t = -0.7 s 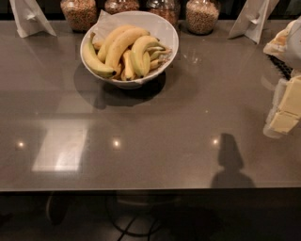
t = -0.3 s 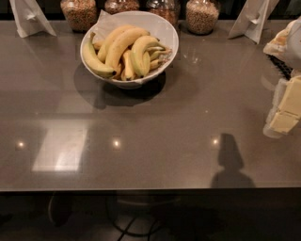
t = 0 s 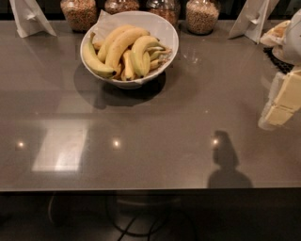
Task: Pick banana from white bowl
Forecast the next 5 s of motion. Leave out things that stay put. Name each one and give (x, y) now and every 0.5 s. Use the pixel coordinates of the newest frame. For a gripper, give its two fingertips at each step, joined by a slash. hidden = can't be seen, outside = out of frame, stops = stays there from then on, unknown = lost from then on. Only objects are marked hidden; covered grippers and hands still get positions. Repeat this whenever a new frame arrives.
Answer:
robot gripper: (263, 126)/(262, 41) (226, 92)/(232, 10) (218, 78)/(227, 0) (217, 73)/(222, 0) (208, 64)/(205, 0) (197, 56)/(184, 0) (192, 53)/(167, 0) (186, 53)/(155, 0) (177, 50)/(138, 0) (159, 50)/(126, 18) (153, 53)/(129, 30)

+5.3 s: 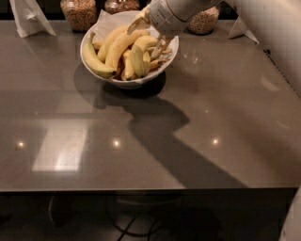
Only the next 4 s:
yellow-green banana: (143, 51) (143, 51) (143, 51) (143, 51) (143, 51) (142, 51) (141, 49) (142, 45) (148, 38)
robot gripper: (153, 56)/(129, 33) (153, 58)/(128, 36) (153, 59)/(132, 41) (152, 60)/(131, 43) (152, 59)/(132, 44) (148, 57)/(132, 44) (146, 53)/(131, 42) (147, 48)/(131, 37) (152, 42)/(137, 30)

